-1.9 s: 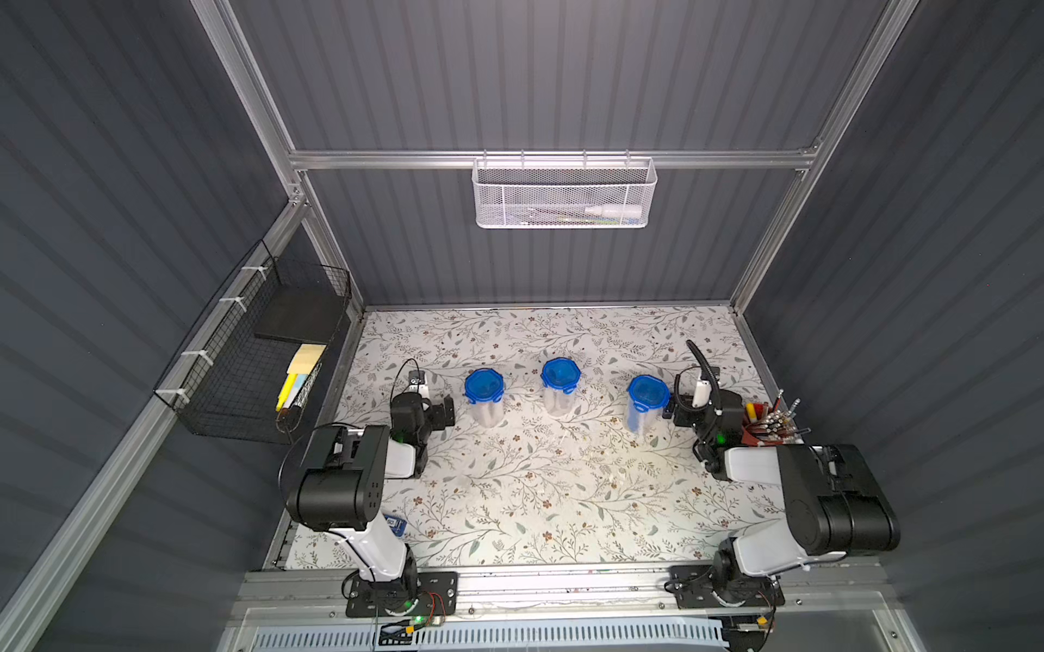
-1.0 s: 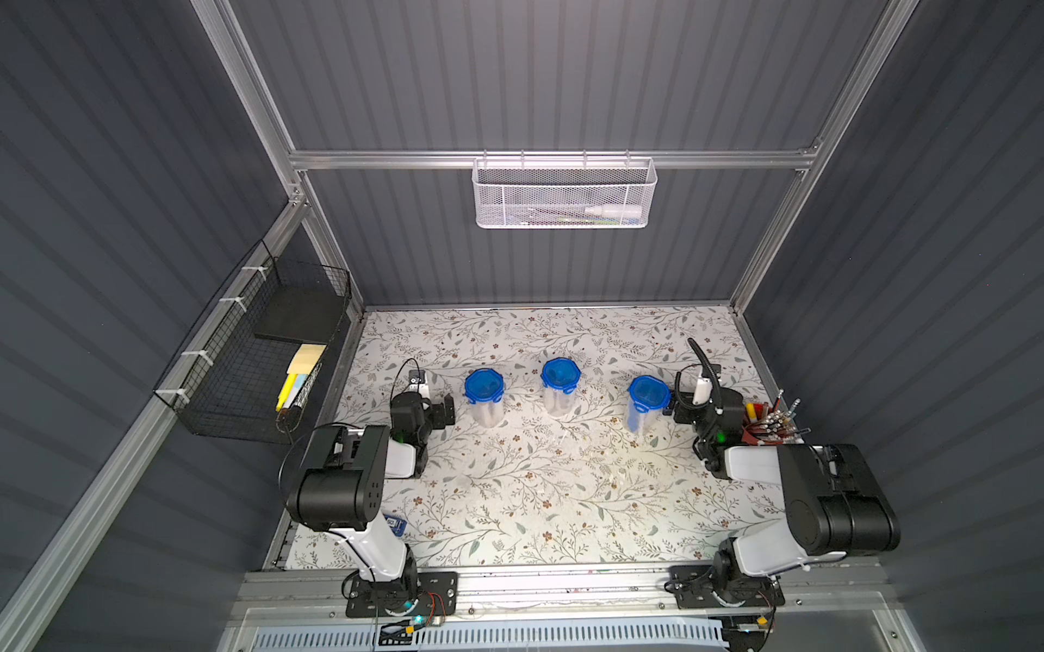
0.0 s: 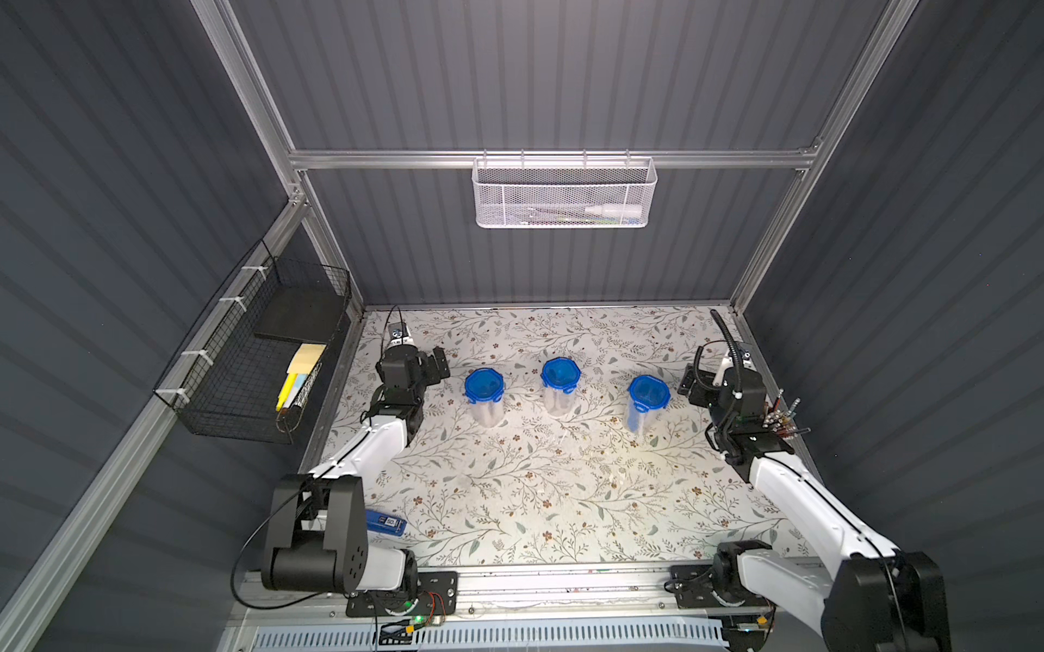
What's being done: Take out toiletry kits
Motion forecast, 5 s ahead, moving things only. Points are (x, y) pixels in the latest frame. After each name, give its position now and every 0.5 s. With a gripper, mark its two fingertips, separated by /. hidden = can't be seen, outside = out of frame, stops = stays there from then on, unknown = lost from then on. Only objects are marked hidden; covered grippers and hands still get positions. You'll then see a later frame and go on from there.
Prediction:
clear container with blue lid: (559, 385) (559, 385) (559, 385) (559, 385) (559, 385) (559, 385) (563, 379) (577, 369) stops
robot's left gripper: (396, 358)/(436, 349) (383, 353)/(417, 330) (405, 360)/(440, 341) (428, 362)/(457, 347) (432, 368)/(460, 353) (432, 371)/(461, 356) (432, 371)/(462, 355) (432, 372)/(462, 356) (433, 372)/(462, 356) (437, 366)/(453, 357) (464, 381)/(464, 381)
robot's right gripper: (689, 366)/(733, 377) (638, 342)/(681, 342) (582, 371)/(613, 361) (532, 401)/(548, 392) (528, 417)/(536, 413) (534, 418)/(537, 416) (538, 413)/(543, 411) (553, 399)/(558, 397) (556, 397)/(562, 395) (532, 405)/(540, 402) (523, 386)/(527, 384)

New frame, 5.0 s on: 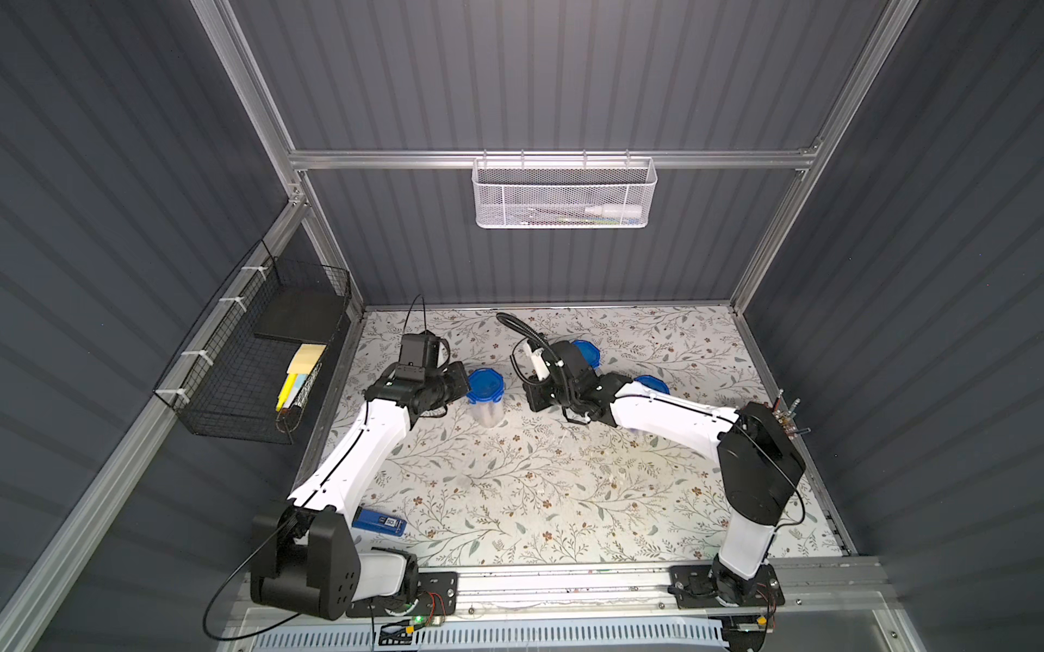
robot's left gripper: (464, 381)/(464, 381) (465, 390)/(465, 390) (473, 402)/(473, 402) (476, 408)/(476, 407) (467, 403)/(467, 403) (452, 391)/(453, 391) (471, 380)/(472, 379) (480, 382)/(480, 382) stops
robot's right gripper: (523, 386)/(527, 384) (495, 358)/(499, 357) (486, 360)/(490, 358) (489, 364)/(493, 362) (498, 368)/(502, 366) (512, 377)/(521, 374) (505, 371)/(521, 373) (492, 380)/(505, 387) (487, 374)/(498, 382) stops

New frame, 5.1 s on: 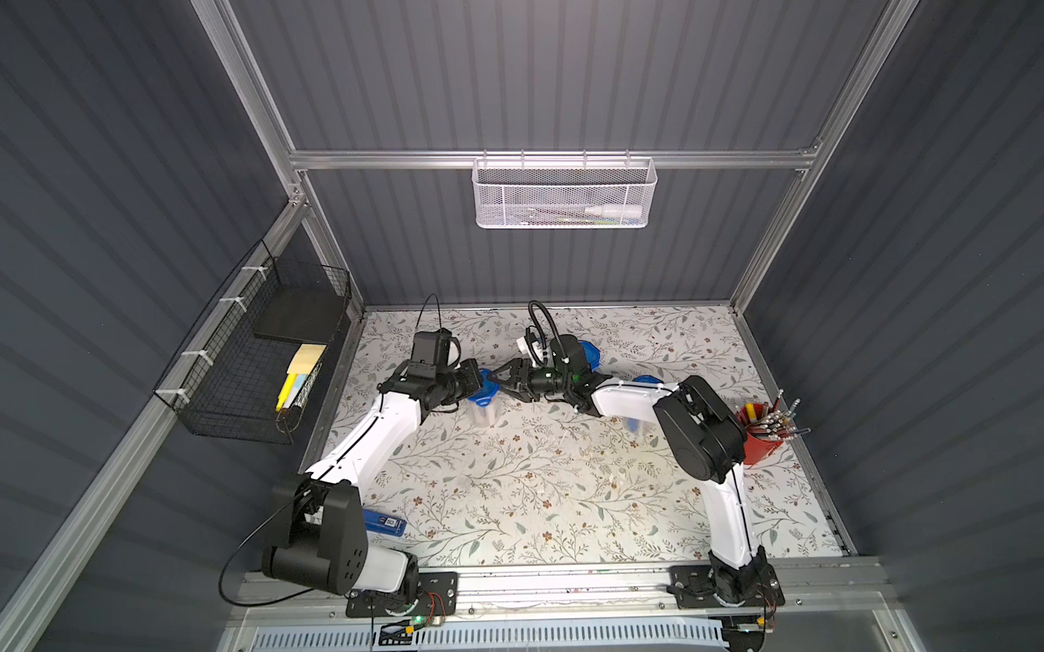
robot's right gripper: (487, 377)/(496, 387) (488, 374)/(495, 383) (491, 372)/(498, 382) (493, 365)/(500, 374) (491, 378)/(499, 388) (488, 377)/(495, 387) (490, 375)/(495, 386) (492, 374)/(496, 385) (493, 373)/(497, 384) (497, 369)/(501, 380) (500, 347)/(502, 355)

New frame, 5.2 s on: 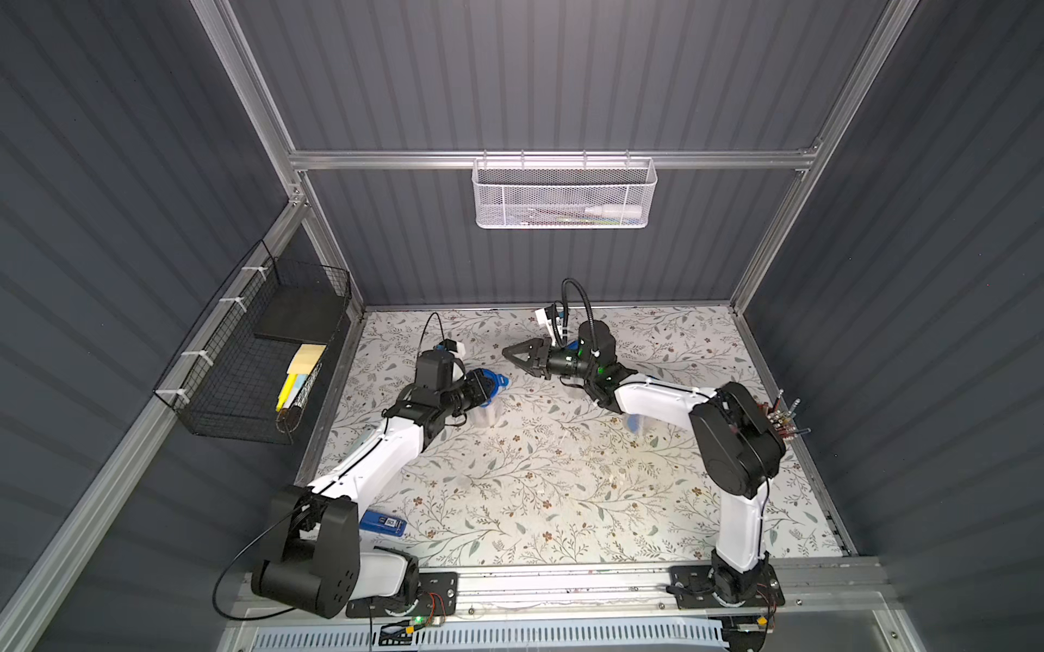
robot's left gripper: (492, 384)/(492, 384) (487, 381)/(487, 380) (481, 365)/(481, 365) (468, 370)/(468, 370) (460, 378)/(460, 378) (457, 387)/(458, 387) (478, 367)/(478, 367) stops
robot's right gripper: (502, 352)/(504, 355) (512, 382)/(513, 382) (514, 399)/(515, 398) (499, 388)/(501, 388) (492, 374)/(493, 373) (477, 357)/(479, 357) (498, 356)/(502, 355) (490, 363)/(504, 365) (485, 362)/(498, 366) (484, 368)/(494, 374) (482, 365)/(492, 374)

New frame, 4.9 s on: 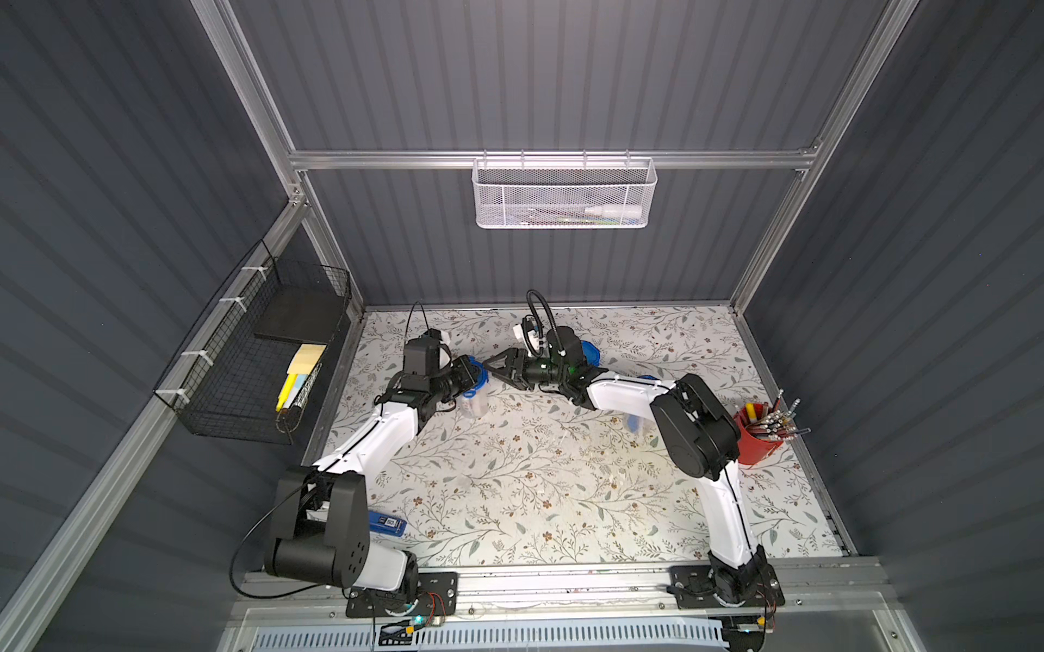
robot's left gripper: (478, 371)/(478, 371) (478, 371)/(478, 371) (478, 372)/(478, 371) (478, 372)/(478, 372) (477, 372)/(477, 372) (475, 373)/(475, 373) (474, 371)/(474, 371) (478, 351)/(478, 351) (455, 345)/(455, 345) (450, 358)/(450, 358) (450, 369)/(450, 369)
robot's right gripper: (482, 365)/(492, 373) (480, 375)/(489, 384) (478, 370)/(485, 380) (478, 369)/(484, 379) (479, 369)/(485, 379) (484, 365)/(490, 374) (488, 359)/(493, 364) (497, 383)/(497, 383) (490, 388)/(491, 388) (484, 381)/(485, 381) (480, 356)/(481, 356)

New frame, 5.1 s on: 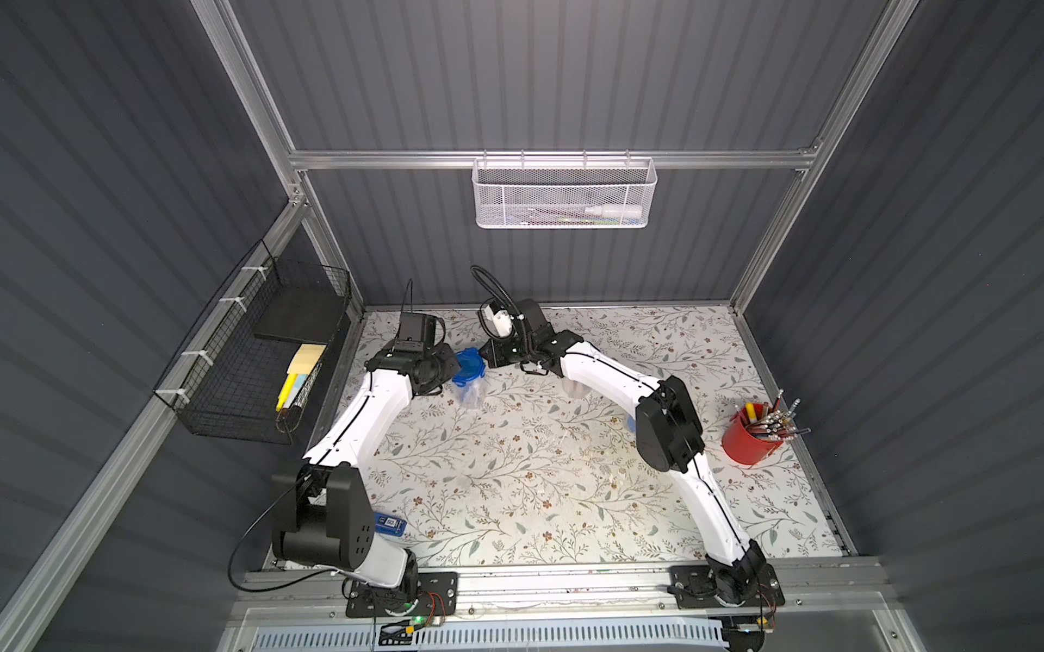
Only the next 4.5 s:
robot's left gripper: (449, 368)/(449, 368) (460, 360)/(460, 360) (475, 357)/(475, 357) stops
robot's right gripper: (478, 353)/(479, 353) (488, 356)/(490, 355) (491, 355)/(502, 360) (478, 365)/(488, 372) (475, 366)/(484, 373) (475, 361)/(480, 369) (477, 362)/(481, 370) (479, 365)/(482, 373) (483, 367)/(485, 374) (484, 344)/(485, 349)

